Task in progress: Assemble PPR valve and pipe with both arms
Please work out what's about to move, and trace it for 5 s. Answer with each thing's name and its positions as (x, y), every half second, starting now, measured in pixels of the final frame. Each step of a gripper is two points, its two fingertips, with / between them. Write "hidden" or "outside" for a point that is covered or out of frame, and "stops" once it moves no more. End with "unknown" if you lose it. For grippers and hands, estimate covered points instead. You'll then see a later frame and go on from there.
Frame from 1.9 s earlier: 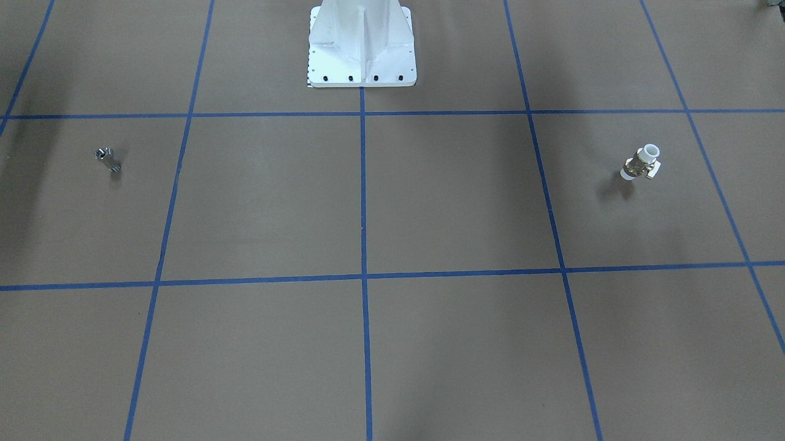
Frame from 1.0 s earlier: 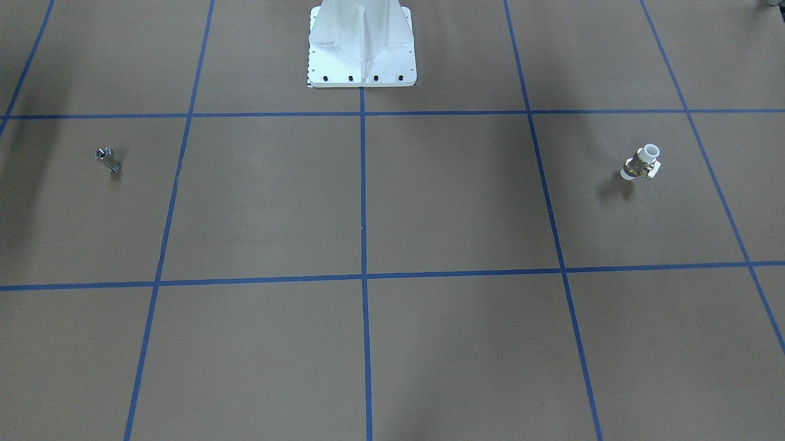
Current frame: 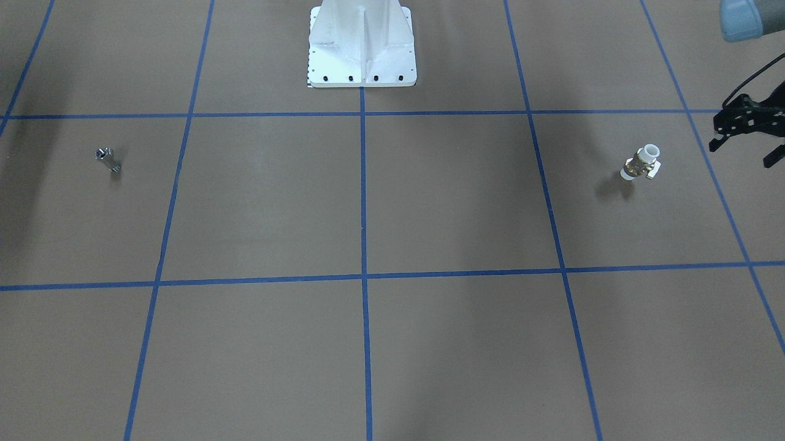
white and brass PPR valve: (640, 163) (640, 163) (640, 163) (640, 163) (640, 163) (640, 163) (640, 163) (637, 163) (621, 161) (605, 160) (559, 165)
robot's left gripper: (769, 168)/(718, 153) (715, 168)/(669, 154) (693, 162)/(650, 149) (677, 158)/(636, 145) (676, 162)/(635, 150) (667, 165)/(627, 153) (664, 169)/(626, 157) (659, 171)/(626, 160) (651, 166)/(631, 160) (636, 155)/(615, 149) (566, 161)/(544, 158)

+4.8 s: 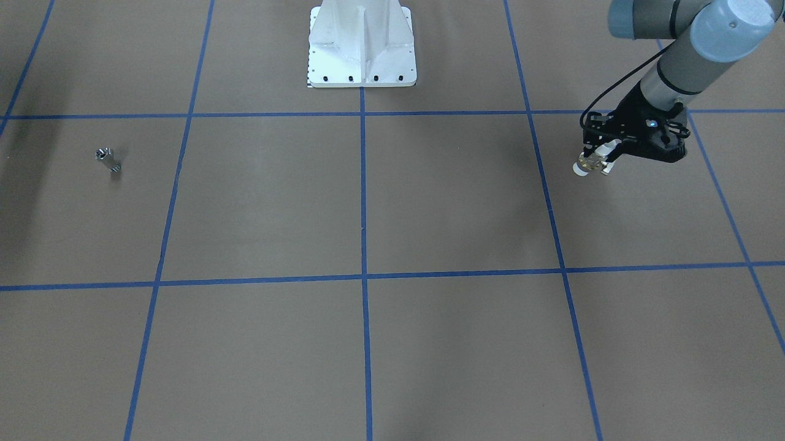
white and brass PPR valve: (596, 159) (512, 172) (427, 184) (365, 194) stops
robot's left gripper: (608, 162)/(587, 158) (500, 160)/(478, 159) (401, 176)/(379, 178) (373, 194)/(351, 196) (374, 196)/(353, 198) (375, 196)/(354, 198) (382, 193)/(346, 197) (390, 173)/(344, 175) (501, 138)/(451, 131) (681, 148)/(626, 132) outside/(756, 144)

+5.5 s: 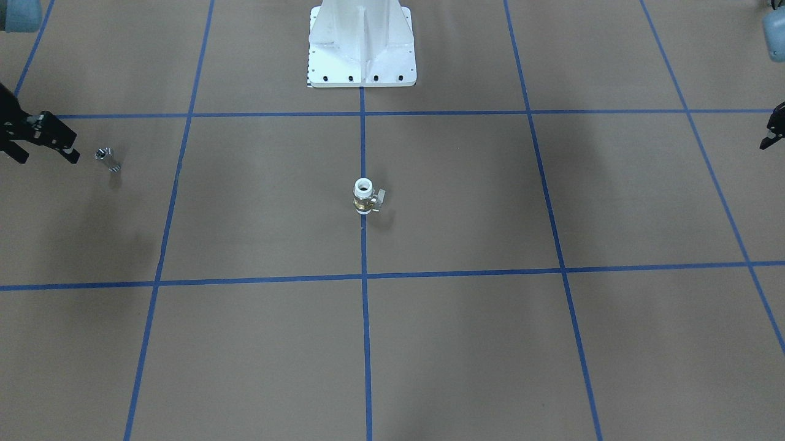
small metal pipe fitting: (108, 159) (108, 159) (108, 159) (108, 159) (108, 159) (108, 159) (123, 160) (179, 164) (236, 167) (282, 170) (319, 172)
robot's right gripper: (75, 160)/(28, 160) (119, 162)/(75, 163) (119, 157)/(74, 160) (123, 157)/(81, 160) (119, 160)/(93, 162) (120, 158)/(98, 160) (117, 157)/(103, 159) (147, 167)/(132, 168) (226, 167)/(210, 166) (317, 171)/(302, 169) (375, 173)/(360, 169)

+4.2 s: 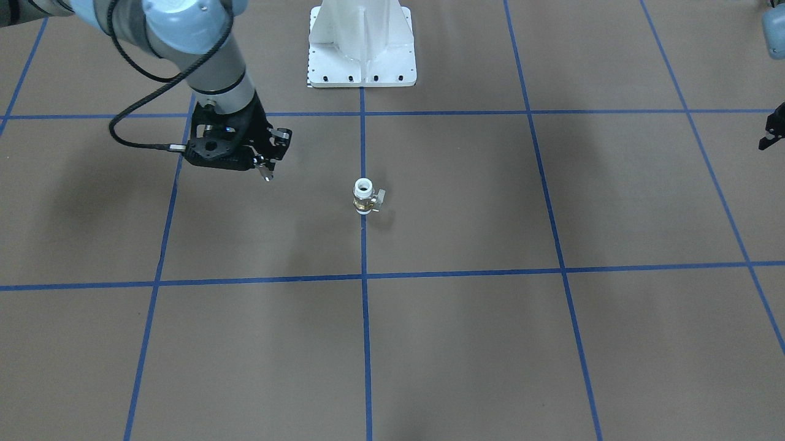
small metal pipe fitting: (263, 169) (299, 171) (336, 174) (363, 176) stops
robot's right gripper: (271, 168)/(256, 166) (355, 173)/(340, 170) (374, 175)/(359, 171) (372, 175)/(357, 171) (371, 176)/(356, 173) (372, 177)/(357, 173) (371, 178)/(357, 175) (371, 179)/(357, 176) (372, 182)/(358, 178) (374, 183)/(358, 180) (384, 184)/(344, 176)

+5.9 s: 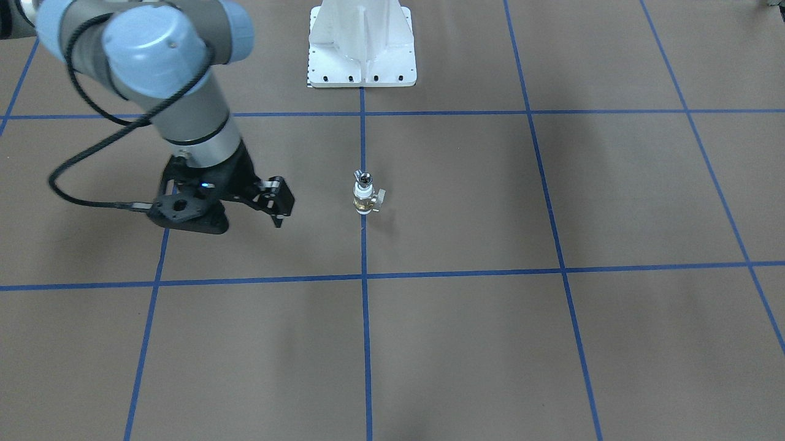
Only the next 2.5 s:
robot's right gripper: (284, 223)/(230, 216) (98, 236)/(35, 240) outside outside outside outside

